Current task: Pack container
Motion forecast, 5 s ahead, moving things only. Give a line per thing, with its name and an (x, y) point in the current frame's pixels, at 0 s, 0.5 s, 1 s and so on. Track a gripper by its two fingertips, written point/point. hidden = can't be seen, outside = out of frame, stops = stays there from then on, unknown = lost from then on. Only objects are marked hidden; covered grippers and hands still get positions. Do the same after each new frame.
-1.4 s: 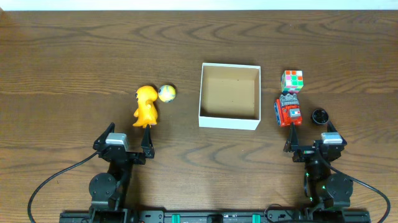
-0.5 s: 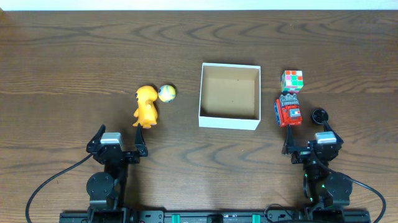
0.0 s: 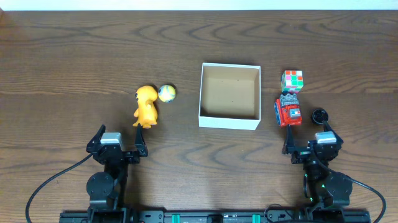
robot's right gripper: (289, 125)/(323, 122) (289, 125)/(323, 122) (289, 125)/(323, 122) (288, 125)/(323, 122) (288, 125)/(323, 122) (286, 126)/(320, 122) (298, 107)/(335, 105) (295, 83)/(330, 81) (286, 101)/(316, 96) (280, 109)/(306, 105) (282, 113)/(299, 110)

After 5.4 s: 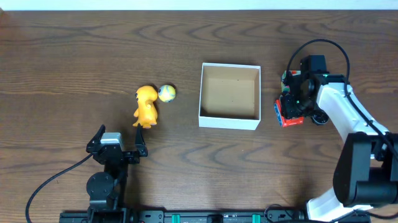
red toy fire truck: (289, 111) (285, 87) (261, 83) (239, 84) (241, 91) (243, 96) (244, 99) (245, 101) (245, 103) (245, 106) (245, 109)
robot's right gripper: (284, 112)/(298, 110) (284, 90)/(301, 86) (244, 82)/(260, 78) (235, 86)/(250, 85) (236, 94)/(251, 93) (239, 97)/(254, 97) (239, 107)/(255, 106) (238, 105)/(254, 105) (240, 103)/(255, 104) (240, 103)/(255, 105) (239, 108)/(254, 109)

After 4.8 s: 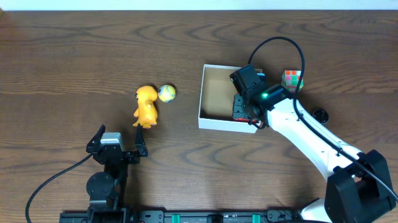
robot's right gripper: (239, 107)/(254, 109) (240, 108)/(254, 110) (238, 108)/(257, 110) (233, 100)/(252, 102) (244, 79)/(268, 79) (301, 74)/(328, 79) (296, 78)/(324, 82) (286, 85)/(312, 84) (284, 85)/(307, 84) (285, 76)/(307, 74) (286, 72)/(307, 71)

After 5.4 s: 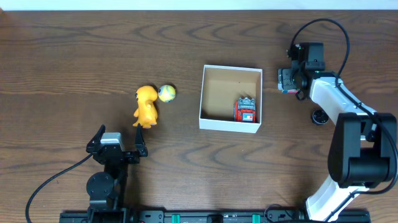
multicoloured puzzle cube: (292, 82) (292, 82) (292, 82) (293, 74) (288, 67) (261, 69) (239, 72) hidden hidden hidden (248, 84)
robot's right gripper: (282, 77)/(304, 75) (282, 80)/(302, 77) (284, 80)/(299, 78) (288, 76)/(304, 75) (274, 64)/(293, 60) (240, 80)/(255, 69) (235, 81)/(245, 66) (240, 87)/(247, 72) (244, 85)/(252, 70) (241, 88)/(252, 69) (238, 96)/(257, 82)

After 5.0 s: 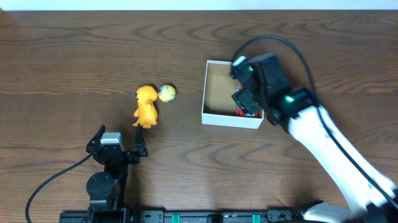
small round black cap: hidden hidden hidden hidden hidden (320, 116) (320, 116) (320, 116) (320, 116) (320, 121) (320, 128)
robot's right gripper: (238, 96)/(257, 82) (270, 103)/(296, 92) (284, 105)/(314, 98) (299, 103)/(331, 101) (298, 100)/(331, 97) (293, 88)/(326, 87) (303, 91)/(332, 96) (296, 102)/(323, 106) (296, 104)/(322, 109) (294, 103)/(321, 107) (291, 108)/(316, 111)

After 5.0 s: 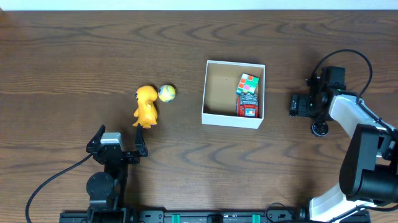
small round black cap: (320, 128) (320, 128) (320, 128) (320, 128) (320, 128) (320, 128) (320, 128) (318, 122) (316, 111) (295, 94) (261, 77)
robot's right gripper: (291, 108)/(316, 111) (307, 115)/(335, 120) (307, 115)/(336, 121) (306, 122)/(332, 127) (310, 121)/(335, 126) (308, 123)/(331, 128) (310, 124)/(327, 128) (310, 124)/(325, 127) (314, 112)/(328, 115) (284, 91)/(299, 90) (244, 74)/(258, 66)

